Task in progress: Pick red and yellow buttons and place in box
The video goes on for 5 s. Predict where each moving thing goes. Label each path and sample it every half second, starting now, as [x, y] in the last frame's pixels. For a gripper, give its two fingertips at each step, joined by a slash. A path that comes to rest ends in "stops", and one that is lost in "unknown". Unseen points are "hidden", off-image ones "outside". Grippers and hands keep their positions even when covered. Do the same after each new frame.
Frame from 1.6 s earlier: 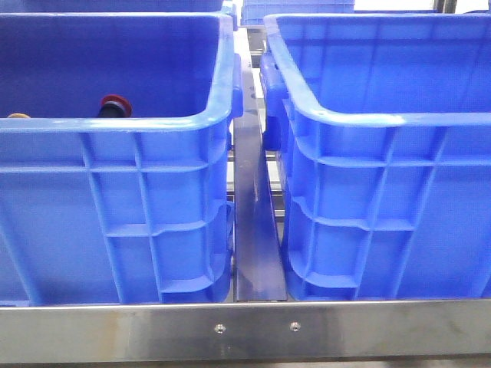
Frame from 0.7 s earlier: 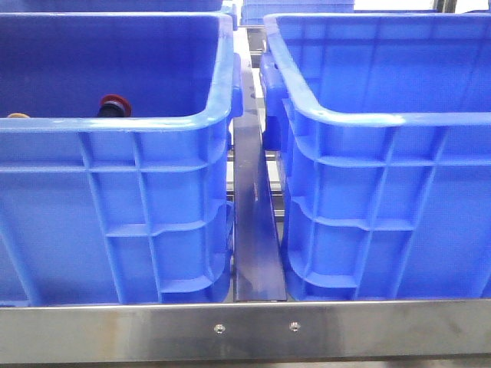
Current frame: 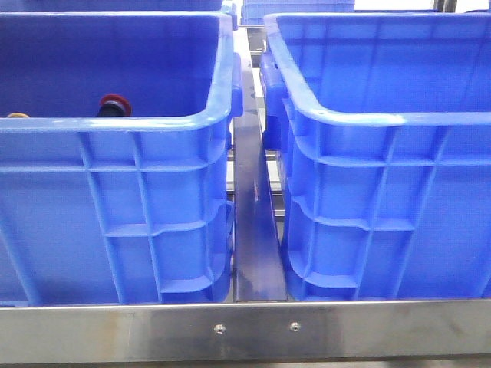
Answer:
yellow push button: [17, 130] [17, 130] [17, 130] [19, 130] [55, 95] [99, 51] [152, 13] [221, 3] [216, 1] stops
left gripper: outside outside [0, 152]/[25, 138] [3, 149]/[29, 139] [38, 113]/[65, 102] [81, 68]/[108, 55] [132, 29]/[160, 14] [201, 16]/[227, 3] [199, 5]/[226, 0] stops

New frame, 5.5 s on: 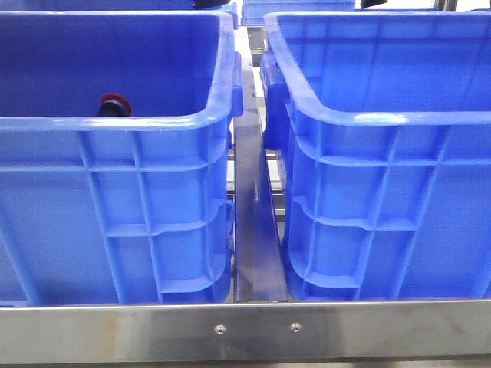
yellow push button: [216, 1] [216, 2] [255, 4] [399, 15] [394, 50] [388, 85] [386, 107] [387, 107] hidden hidden hidden
left gripper: [199, 5]/[226, 0] [199, 8]/[226, 0] [211, 8]/[257, 0] outside outside outside outside outside outside outside [32, 81]/[106, 58]
right gripper: outside outside outside [383, 5]/[408, 0] [375, 39]/[401, 34] [368, 73]/[394, 67] [364, 94]/[390, 88] [365, 95]/[394, 89] [376, 75]/[411, 71] [404, 26]/[444, 21] [405, 25]/[445, 21]

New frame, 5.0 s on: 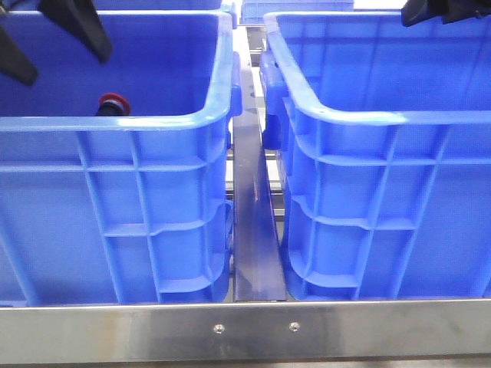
red push button: [112, 116] [112, 116] [112, 116] [108, 118] [128, 53] [191, 5] [253, 11] [260, 10] [259, 9] [322, 9] [446, 36]
left gripper: [32, 81]/[106, 58] [45, 113]/[117, 97] [58, 146]/[127, 135] [86, 141]/[116, 132] [108, 74]/[136, 63] [174, 24]/[199, 11] [230, 33]/[255, 16] [236, 32]/[262, 15] [230, 31]/[275, 13] [222, 31]/[294, 9] [222, 31]/[295, 8]
right gripper: [405, 25]/[445, 21] [404, 24]/[444, 21] [404, 24]/[443, 21] [404, 24]/[443, 21] [403, 22]/[443, 20] outside outside [273, 0]/[292, 0] [263, 0]/[280, 0] [319, 0]/[341, 0] [444, 18]/[460, 17]

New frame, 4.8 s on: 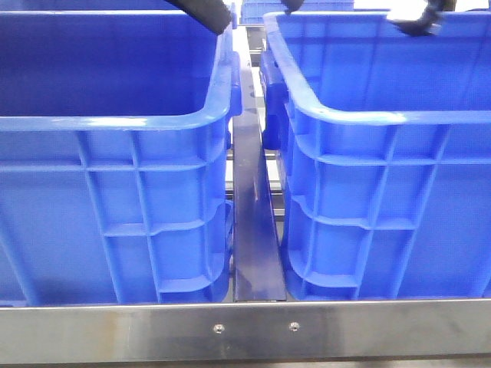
red push button: [417, 11] [489, 74] [485, 109] [479, 112] [477, 118] stops
left gripper: [222, 31]/[295, 8] [222, 31]/[295, 8] [222, 31]/[295, 8] [222, 31]/[295, 8] [222, 31]/[295, 8] [222, 31]/[295, 9] [219, 29]/[260, 16] [157, 20]/[173, 11] outside outside outside
right gripper: [413, 0]/[439, 0] [489, 46]/[489, 42] [469, 81]/[489, 83] [461, 93]/[488, 90] [455, 99]/[489, 97] [454, 88]/[489, 87] outside outside outside outside outside

